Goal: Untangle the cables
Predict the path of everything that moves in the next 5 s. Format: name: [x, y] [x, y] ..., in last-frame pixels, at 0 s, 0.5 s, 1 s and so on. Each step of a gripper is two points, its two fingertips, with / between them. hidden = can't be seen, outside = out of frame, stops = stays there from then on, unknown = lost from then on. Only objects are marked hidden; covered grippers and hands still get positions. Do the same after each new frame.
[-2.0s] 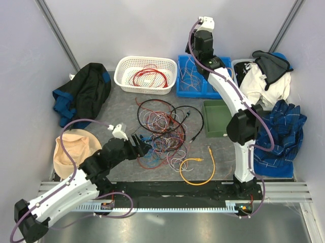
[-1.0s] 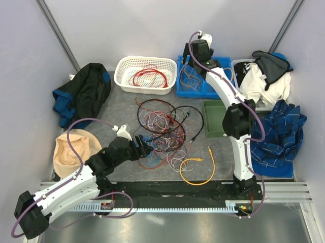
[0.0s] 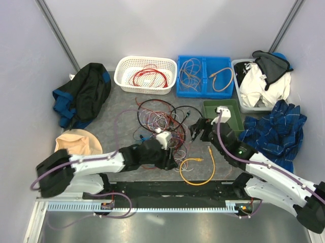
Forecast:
yellow network cable: [198, 167] [198, 167] [195, 165] [193, 164] [190, 162] [186, 145] [193, 133] [203, 124] [213, 102] [222, 58] [224, 66]
robot's left gripper: [171, 163]/[178, 165] [184, 167]/[189, 170] [174, 159]/[188, 166] [177, 164]/[181, 166] [173, 153]/[173, 153] [169, 133]/[169, 133] [175, 124]/[175, 124] [167, 118]/[177, 121] [141, 131]/[158, 133] [138, 138]/[153, 140] [140, 141]/[155, 143]
robot's right gripper: [190, 127]/[205, 128] [198, 127]/[213, 128] [200, 130]/[215, 132] [203, 132]/[218, 134] [200, 133]/[214, 133] [186, 143]/[195, 135] [174, 158]/[182, 148] [181, 144]/[181, 144] [201, 86]/[201, 86] [208, 53]/[208, 53] [218, 58]/[218, 58]

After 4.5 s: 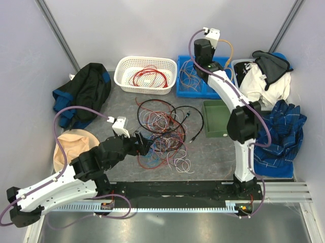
yellow network cable: [221, 58] [224, 67] [226, 75] [227, 80] stops
robot's left gripper: [138, 138]/[153, 141] [140, 142]/[156, 144] [141, 143]/[157, 145] [145, 146]/[160, 149] [146, 148]/[161, 150] [147, 149]/[162, 152] [148, 149]/[163, 152] [151, 150]/[165, 153] [151, 152]/[166, 154] [150, 151]/[164, 154] [149, 153]/[164, 155]
robot's right gripper: [208, 53]/[208, 53] [220, 59]/[220, 59] [211, 55]/[226, 59] [218, 62]/[229, 67] [222, 70]/[232, 77] [239, 67]/[244, 78] [229, 66]/[237, 75] [215, 76]/[227, 81] [214, 80]/[229, 81] [213, 77]/[223, 79] [215, 76]/[224, 79]

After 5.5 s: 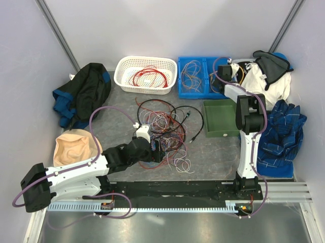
yellow network cable: [227, 80] [228, 80] [229, 80] [228, 80] [227, 77] [227, 57] [221, 65] [222, 70] stops
robot's right gripper: [217, 82]/[222, 85] [219, 76]/[222, 77] [219, 73]/[224, 76] [217, 76]/[221, 79] [218, 77]/[219, 78] [220, 41]/[220, 41] [210, 54]/[210, 54] [212, 60]/[213, 60] [215, 65]/[215, 65] [213, 58]/[214, 58] [210, 64]/[211, 64]

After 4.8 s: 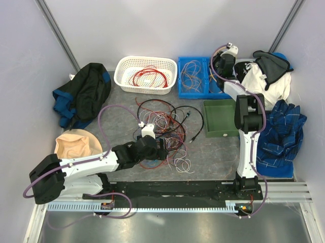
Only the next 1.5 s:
yellow network cable: [220, 70] [220, 74] [219, 77] [219, 77]
robot's left gripper: [153, 150]/[168, 152] [153, 150]/[168, 152] [152, 148]/[167, 149] [142, 138]/[158, 136]
robot's right gripper: [211, 58]/[212, 59] [209, 64]/[215, 67] [202, 49]/[214, 55] [181, 111]/[195, 111]

